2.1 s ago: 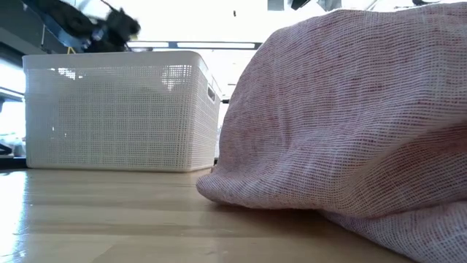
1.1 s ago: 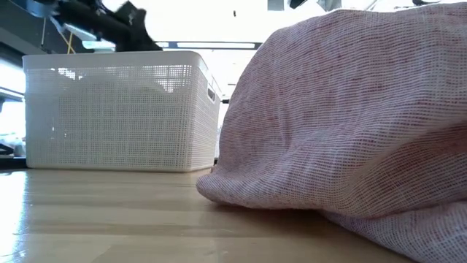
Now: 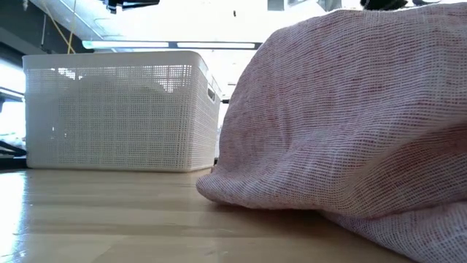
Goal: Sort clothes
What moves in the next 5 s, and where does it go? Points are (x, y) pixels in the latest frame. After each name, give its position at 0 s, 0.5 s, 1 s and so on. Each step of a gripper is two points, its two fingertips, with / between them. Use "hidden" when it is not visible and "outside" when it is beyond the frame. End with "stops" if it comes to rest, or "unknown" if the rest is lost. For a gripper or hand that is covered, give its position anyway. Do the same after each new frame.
pink woven cloth: (358, 126) (358, 126) (361, 133) (276, 88) (191, 44) (181, 20) (185, 44) (169, 64) (168, 60) (168, 63) (167, 65)
robot's left gripper: (159, 0)/outside (159, 5)/(160, 4) (159, 7)/(160, 6) (156, 6)/(157, 5) outside outside outside outside outside (138, 64)/(139, 64) (130, 97)/(130, 97)
robot's right gripper: (359, 26)/(351, 38) (329, 15)/(314, 48) (315, 185)/(301, 179) (298, 205)/(295, 201) outside outside (172, 29)/(173, 31) (160, 80)/(162, 82) (173, 38)/(184, 46) (224, 57)/(232, 65) (221, 114)/(233, 112)

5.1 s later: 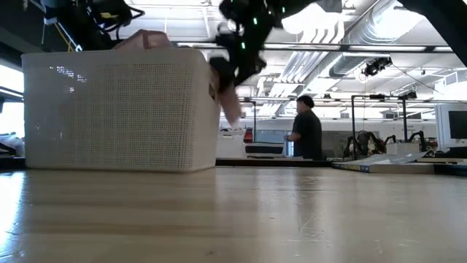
pink woven cloth: (166, 66) (153, 63) (151, 63) (150, 64) (149, 64) (148, 61) stops
robot's left gripper: (133, 100)/(133, 100) (135, 92)/(135, 92) (139, 44)/(139, 44) (168, 34)/(168, 33) (157, 121)/(157, 121) (157, 45)/(157, 45) (170, 60)/(170, 60) (157, 122)/(157, 122) (159, 32)/(160, 31) (177, 67)/(177, 67) (174, 111)/(174, 111)
robot's right gripper: (217, 95)/(229, 93) (168, 46)/(180, 56) (168, 74)/(179, 85) (217, 29)/(225, 35) (250, 75)/(259, 78) (268, 52)/(274, 58) (274, 43)/(280, 47) stops

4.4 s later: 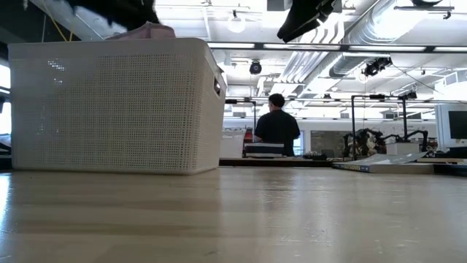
robot's left gripper: (175, 37)/(175, 37) (170, 120)/(170, 120) (182, 42)/(182, 42) (199, 104)/(199, 104) (201, 82)/(201, 82) (163, 57)/(163, 57) (146, 129)/(146, 129) (158, 53)/(158, 53) (117, 8)/(117, 8) (116, 13)/(116, 13) (132, 37)/(132, 37)
robot's right gripper: (274, 43)/(279, 46) (274, 42)/(279, 46) (273, 42)/(278, 45) (273, 42)/(278, 45) (274, 43)/(279, 46) (274, 43)/(279, 46) (274, 42)/(279, 46) (275, 43)/(280, 46) (308, 32)/(313, 37) outside/(335, 2) outside/(335, 4)

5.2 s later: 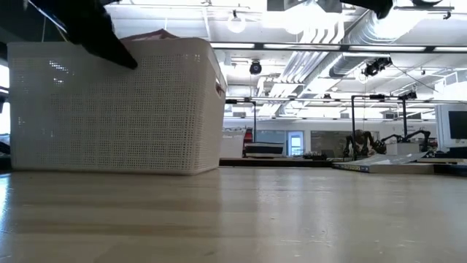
pink woven cloth: (147, 63) (150, 69) (151, 72) (151, 72) (152, 71) (153, 71) (154, 70) (156, 70) (155, 72) (154, 75) (153, 77)
robot's left gripper: (137, 66)/(137, 66) (139, 68)/(139, 68) outside (160, 11)/(160, 11) (121, 31)/(121, 31) (116, 33)/(116, 33) (115, 35)/(115, 35) (109, 7)/(109, 7) outside (112, 74)/(112, 74) (112, 51)/(112, 51)
robot's right gripper: outside/(334, 3) outside outside outside (355, 1)/(355, 1) (375, 17)/(375, 17) (372, 35)/(372, 35) (366, 45)/(366, 45) (364, 50)/(364, 50) stops

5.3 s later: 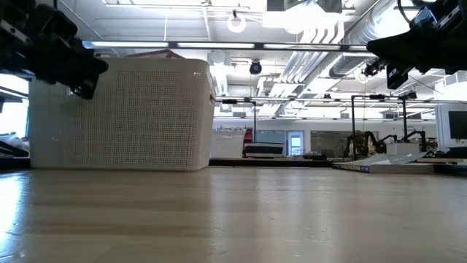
robot's left gripper: (106, 66)/(106, 66) (113, 65)/(113, 65) (116, 66)/(116, 66) (116, 67)/(116, 67) (115, 65)/(115, 65) (112, 63)/(112, 63) (109, 52)/(109, 52) stops
robot's right gripper: (362, 52)/(362, 52) (362, 58)/(362, 58) (366, 74)/(366, 74) (361, 72)/(361, 72) (358, 80)/(358, 80) (358, 80)/(358, 80) (367, 65)/(367, 65) (372, 63)/(372, 63) stops

